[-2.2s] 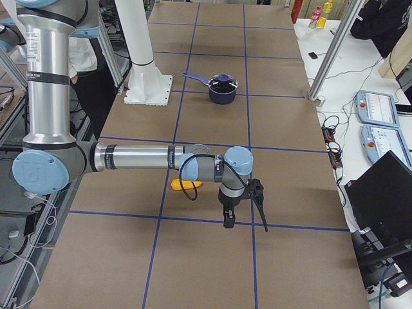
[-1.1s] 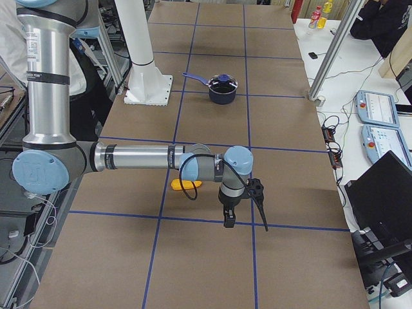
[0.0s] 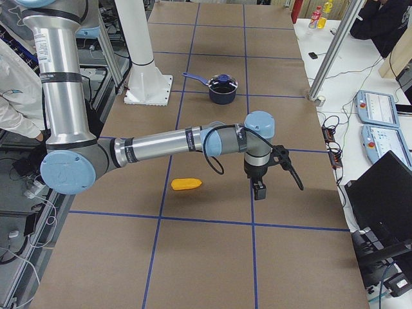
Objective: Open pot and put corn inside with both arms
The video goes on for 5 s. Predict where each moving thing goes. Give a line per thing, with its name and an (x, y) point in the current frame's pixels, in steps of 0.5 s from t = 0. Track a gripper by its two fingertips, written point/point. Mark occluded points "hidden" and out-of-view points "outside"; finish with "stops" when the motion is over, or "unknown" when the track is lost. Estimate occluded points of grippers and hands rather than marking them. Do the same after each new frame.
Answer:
robot's left gripper: outside (247, 7)/(244, 12) (241, 34)/(241, 40) (232, 52)/(233, 61) (227, 67)/(229, 76) (224, 71)/(226, 80) (221, 74)/(223, 83) (221, 76)/(222, 85) (222, 77)/(223, 85) (222, 79)/(223, 85) (221, 75)/(222, 81)
robot's right gripper: (250, 179)/(257, 198) (257, 169)/(265, 188) (257, 170)/(265, 189) (257, 171)/(265, 190) (257, 171)/(264, 190) stops

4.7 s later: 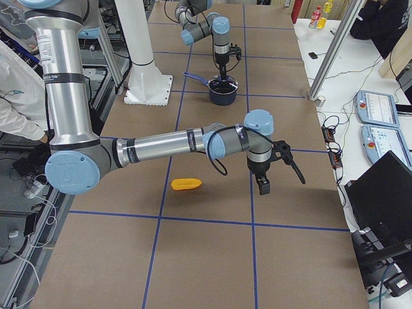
glass lid with blue knob: (223, 84) (225, 69) (228, 55) (227, 47) (222, 44) (218, 40) stops
robot's left gripper: (222, 78)/(223, 84) (221, 67)/(221, 73) (226, 47)/(224, 53) (228, 38)/(225, 43) (222, 34)/(218, 38) (218, 35)/(214, 39) (218, 36)/(214, 39) (220, 33)/(215, 38) (233, 12)/(228, 18) outside outside
robot's right gripper: (255, 174)/(263, 193) (255, 174)/(262, 193) (254, 173)/(262, 192) (254, 173)/(261, 192) (253, 174)/(261, 192) (252, 175)/(260, 193) (252, 175)/(259, 194) (252, 174)/(259, 192) (249, 167)/(255, 186) (228, 154)/(230, 173) (203, 156)/(202, 173)

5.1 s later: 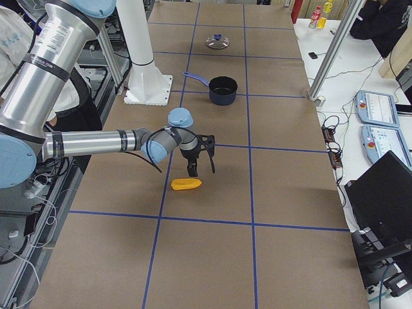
yellow corn cob: (186, 184) (186, 184) (186, 184) (195, 176) (207, 159) (225, 119) (235, 89) (229, 83) (225, 85) (223, 91) (223, 90)
robot's right gripper: (197, 159)/(196, 176) (189, 173)/(189, 189) (187, 178)/(187, 192) (189, 179)/(189, 186) (210, 158)/(211, 166) (237, 117)/(238, 123) (235, 85)/(235, 91) (229, 80)/(228, 84) (225, 83)/(223, 88) (225, 83)/(221, 90) (234, 77)/(230, 87)

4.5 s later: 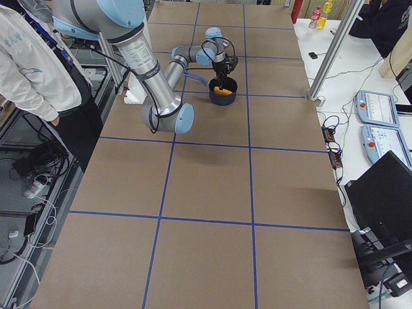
robot's right gripper: (225, 83)/(221, 90) (232, 77)/(228, 87) (256, 88)/(256, 100) (270, 115)/(275, 130) (257, 163)/(265, 182) (225, 200)/(230, 222) (222, 203)/(226, 226) stops

